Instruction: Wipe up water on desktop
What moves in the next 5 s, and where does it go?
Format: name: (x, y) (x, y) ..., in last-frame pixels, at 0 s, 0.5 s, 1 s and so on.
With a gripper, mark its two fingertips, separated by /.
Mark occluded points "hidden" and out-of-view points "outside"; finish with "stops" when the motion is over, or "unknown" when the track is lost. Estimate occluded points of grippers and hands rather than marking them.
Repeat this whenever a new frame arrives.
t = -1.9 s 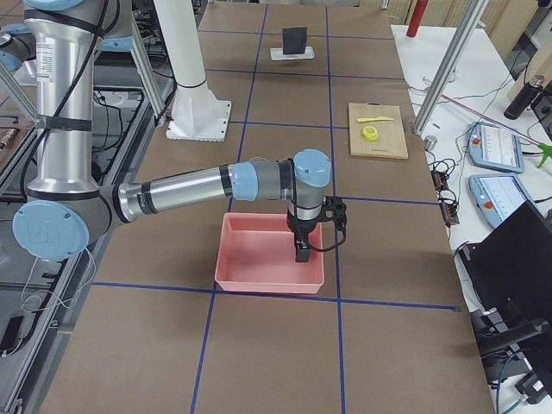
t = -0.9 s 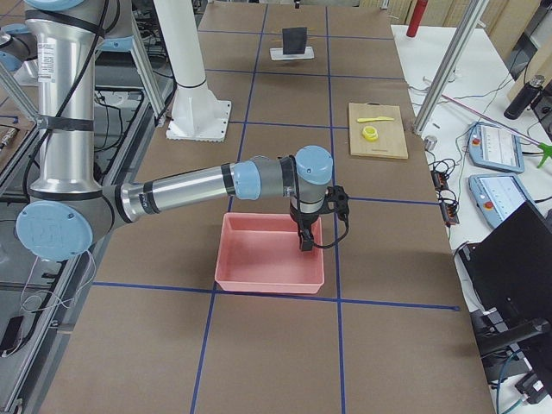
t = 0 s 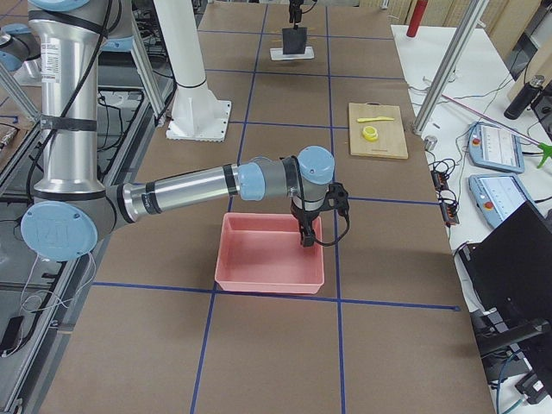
dark grey cloth: (294, 41) (294, 41) (294, 41) (294, 41) (293, 41) (293, 40) (293, 40) (292, 38) (292, 37) (306, 39) (319, 41)
robot's left gripper: (290, 24)/(294, 31) (291, 26)/(294, 32) (290, 29)/(293, 33) (289, 30)/(291, 34) (289, 31)/(290, 33) (289, 31)/(290, 33) (289, 31)/(290, 32) (288, 30)/(288, 30) (289, 22)/(289, 23) (302, 16)/(302, 17) (317, 28)/(317, 28)
robot's right gripper: (298, 215)/(304, 242) (297, 216)/(304, 242) (299, 217)/(306, 244) (300, 218)/(306, 244) (300, 218)/(306, 244) (300, 218)/(306, 245) (300, 218)/(306, 245) (300, 218)/(306, 245) (302, 217)/(308, 243) (311, 205)/(320, 230) (327, 172)/(337, 195)

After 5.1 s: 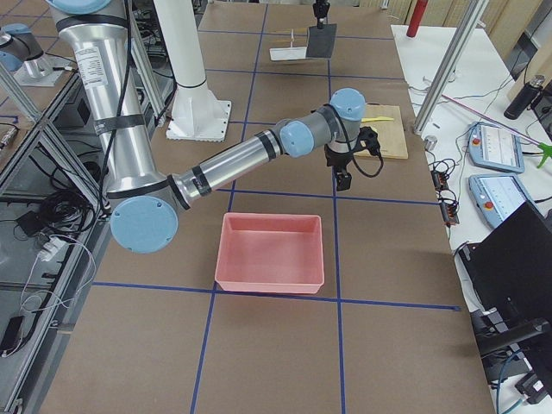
dark grey cloth: (321, 41) (318, 51) (318, 59) (323, 63) (324, 68) (323, 72) (318, 76) (311, 79) (306, 80) (303, 79) (299, 93)
robot's left gripper: (318, 30)/(318, 30) (319, 42)/(319, 42) (314, 48)/(315, 48) (322, 53)/(323, 53) (328, 55)/(328, 55) (325, 59)/(325, 59) (317, 65)/(318, 65) (312, 67)/(312, 67) (307, 67)/(308, 67) (307, 67)/(308, 67) (307, 64)/(316, 64)
robot's right gripper: (330, 167)/(339, 189) (334, 137)/(344, 156) (331, 124)/(341, 143) (320, 106)/(331, 123) (311, 95)/(324, 111) (295, 82)/(309, 96) (289, 75)/(303, 88) (291, 73)/(304, 87) (291, 73)/(302, 87) (295, 77)/(297, 79) (295, 78)/(295, 78)

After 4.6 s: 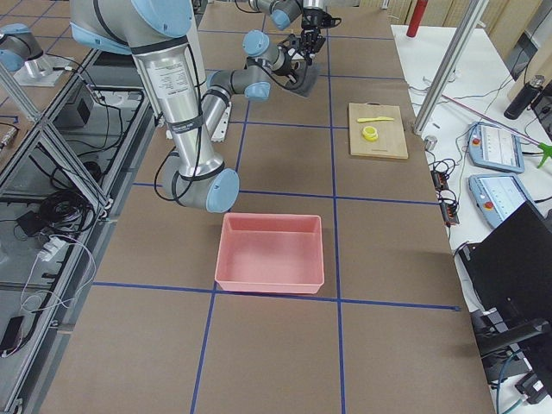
dark grey cloth: (303, 78) (298, 99) (293, 119) (280, 144) (263, 171) (263, 155) (262, 138) (261, 144) (262, 180) (264, 170) (265, 139)
robot's left gripper: (306, 67)/(308, 67) (310, 60)/(322, 59) (327, 45)/(342, 41) (339, 30)/(351, 27) (339, 18)/(345, 21) (337, 12)/(342, 17) (334, 11)/(339, 15) (331, 9)/(335, 13) stops
robot's right gripper: (296, 77)/(296, 78) (294, 79)/(294, 80) (289, 102)/(290, 102) (275, 137)/(275, 138) (260, 163)/(260, 163) (263, 158)/(263, 159) (260, 127)/(260, 128) (262, 141)/(262, 142) (262, 191)/(262, 191) (262, 175)/(262, 176) (264, 125)/(264, 125)

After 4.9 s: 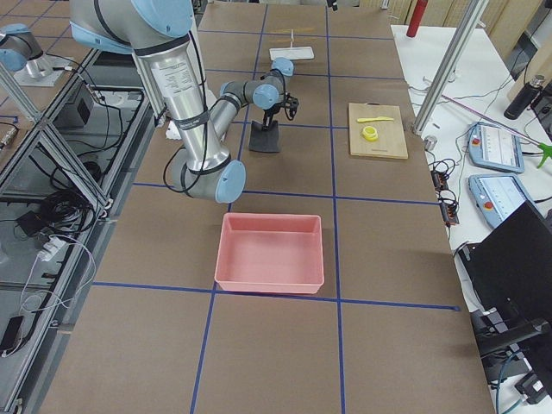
dark grey cloth: (265, 137) (263, 150) (262, 163) (261, 175) (266, 184) (262, 208) (259, 233) (257, 253) (257, 262) stops
robot's left gripper: (330, 8)/(334, 12) (329, 8)/(333, 11) (327, 6)/(331, 9) (325, 5)/(330, 8) (325, 5)/(330, 7) (325, 4)/(330, 7) (325, 4)/(330, 6) (325, 4)/(329, 6) (323, 1)/(324, 6) outside outside
robot's right gripper: (263, 132)/(263, 132) (266, 117)/(265, 118) (261, 147)/(261, 147) (258, 172)/(258, 173) (266, 172)/(266, 173) (266, 198)/(266, 198) (257, 224)/(257, 225) (259, 220)/(261, 234) (278, 208)/(283, 231) (303, 206)/(306, 230) (306, 216)/(305, 242)

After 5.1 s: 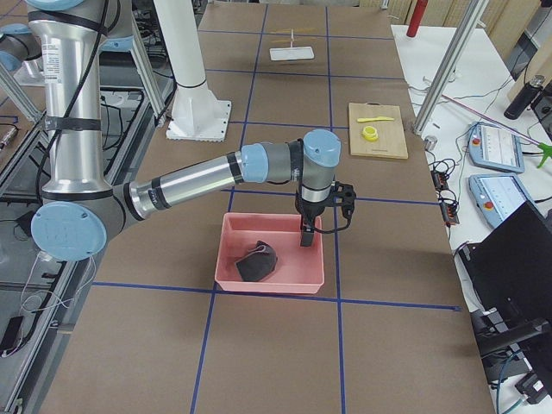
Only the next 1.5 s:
robot's right gripper: (305, 218)/(305, 244) (300, 227)/(299, 254) (299, 227)/(299, 253) (298, 222)/(298, 249)

